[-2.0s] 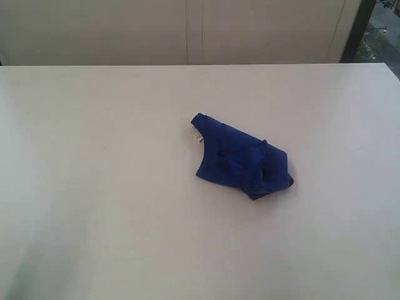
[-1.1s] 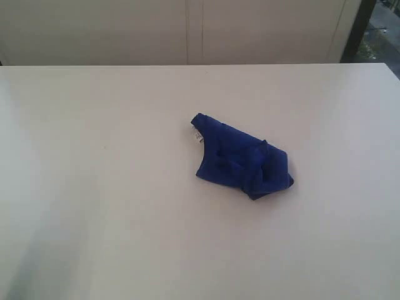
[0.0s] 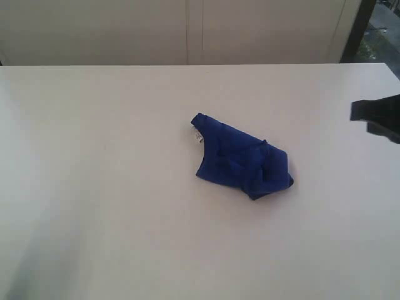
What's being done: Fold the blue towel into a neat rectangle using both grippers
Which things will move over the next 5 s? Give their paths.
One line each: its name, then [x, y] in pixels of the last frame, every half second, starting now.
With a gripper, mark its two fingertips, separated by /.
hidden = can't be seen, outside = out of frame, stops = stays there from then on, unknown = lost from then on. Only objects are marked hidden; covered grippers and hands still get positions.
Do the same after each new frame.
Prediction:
blue towel: [242, 159] [242, 159] [242, 159] [242, 159] [242, 162] [242, 168] [242, 174] stops
robot's right gripper: [368, 127]/[368, 127] [284, 135]/[289, 136] [263, 144]/[280, 147] [252, 144]/[268, 150] [255, 152]/[264, 155] [258, 128]/[259, 129] [233, 176]/[234, 176] [251, 147]/[251, 147] [289, 151]/[289, 150] [287, 159]/[288, 159] [288, 156]/[289, 156]

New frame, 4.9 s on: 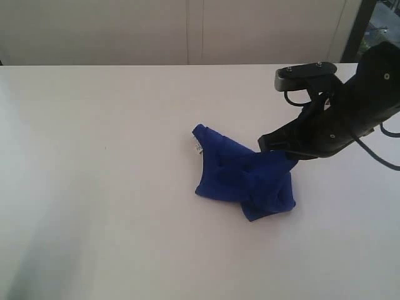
blue towel: [245, 176] [245, 176] [242, 176] [242, 176] [242, 176] [243, 175] [244, 174] [244, 176] [245, 175] [240, 175] [216, 185]
robot's left gripper: outside outside outside [24, 141]/[26, 140] [144, 144]/[147, 144] [205, 163]/[208, 163] [208, 165]/[217, 183] [217, 164]/[223, 184] [224, 174]/[225, 177] [185, 190]/[185, 194] [117, 217]/[116, 221]
robot's right gripper: [288, 156]/[289, 156] [288, 156]/[289, 156] [273, 157]/[273, 156] [260, 156]/[261, 156] [267, 153]/[268, 153] [275, 151]/[276, 151] [280, 149]/[281, 149] [280, 148]/[281, 148] [278, 161]/[279, 161] [298, 130]/[299, 130] [308, 139]/[309, 138]

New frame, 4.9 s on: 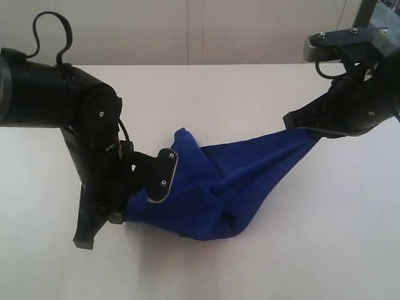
blue towel: [216, 184] [220, 188] [212, 193] [209, 194] [210, 194] [207, 194] [200, 194] [196, 222] [197, 248] [199, 262] [202, 245]
robot's left gripper: [118, 216]/[117, 220] [125, 193]/[132, 216] [93, 177]/[125, 195] [98, 212]/[136, 211] [115, 220]/[135, 219] [122, 210]/[125, 211] [65, 146]/[68, 148] outside outside outside outside
robot's right gripper: [309, 134]/[310, 133] [307, 144]/[308, 144] [306, 144]/[307, 144] [303, 144]/[304, 144] [303, 144]/[304, 144] [303, 143]/[304, 143] [344, 105]/[345, 105] outside outside outside outside

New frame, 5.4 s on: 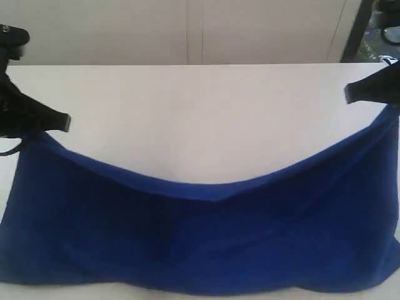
blue towel: [203, 225] [203, 220] [203, 214] [203, 211] [203, 211] [203, 211] [204, 203] [206, 190] [208, 178] [206, 210] [203, 262]
robot's left gripper: [17, 122]/[21, 122] [62, 126]/[82, 120] [31, 96]/[59, 95] [47, 101]/[49, 101] [71, 117]/[81, 115] [79, 129]/[99, 125] [78, 134]/[89, 132] [77, 110]/[80, 110] [47, 77]/[50, 76] outside outside
robot's right gripper: [396, 102]/[397, 101] [328, 117]/[349, 115] [357, 98]/[380, 96] [372, 107]/[378, 107] [343, 120]/[364, 120] [336, 136]/[356, 136] [332, 141]/[347, 140] [345, 119]/[346, 119] [382, 84]/[384, 84] outside outside

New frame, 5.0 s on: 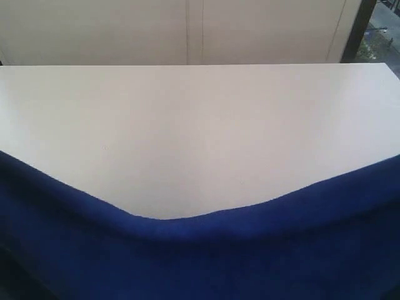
blue towel: [203, 262] [202, 231] [201, 199] [200, 187] [200, 187] [200, 187] [200, 187] [201, 187] stops
robot's left gripper: outside [15, 131]/[18, 130] [50, 124]/[52, 123] [56, 122]/[64, 120] [45, 127]/[75, 121] [50, 139]/[61, 138] [36, 187]/[38, 187] [31, 216]/[34, 216] [31, 215]/[34, 215] [29, 202]/[31, 202] [23, 223]/[26, 223]
robot's right gripper: outside [390, 114]/[391, 114] [355, 113]/[356, 114] [345, 118]/[352, 119] [337, 112]/[367, 115] [358, 141]/[361, 142] [378, 175]/[378, 175] [382, 217]/[382, 217] outside outside [396, 168]/[396, 168]

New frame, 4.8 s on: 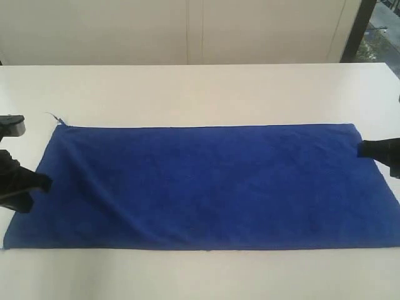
robot's left gripper: [25, 207]/[27, 207] [13, 235]/[16, 235] [2, 240]/[5, 240] [3, 233]/[5, 233] [15, 228]/[17, 228] [6, 244]/[8, 244] outside/[1, 231] [16, 236]/[19, 236] [12, 244]/[14, 245] [9, 245]/[12, 246] [7, 246]/[9, 247]
robot's right gripper: [397, 173]/[397, 173] [395, 167]/[396, 167] stops

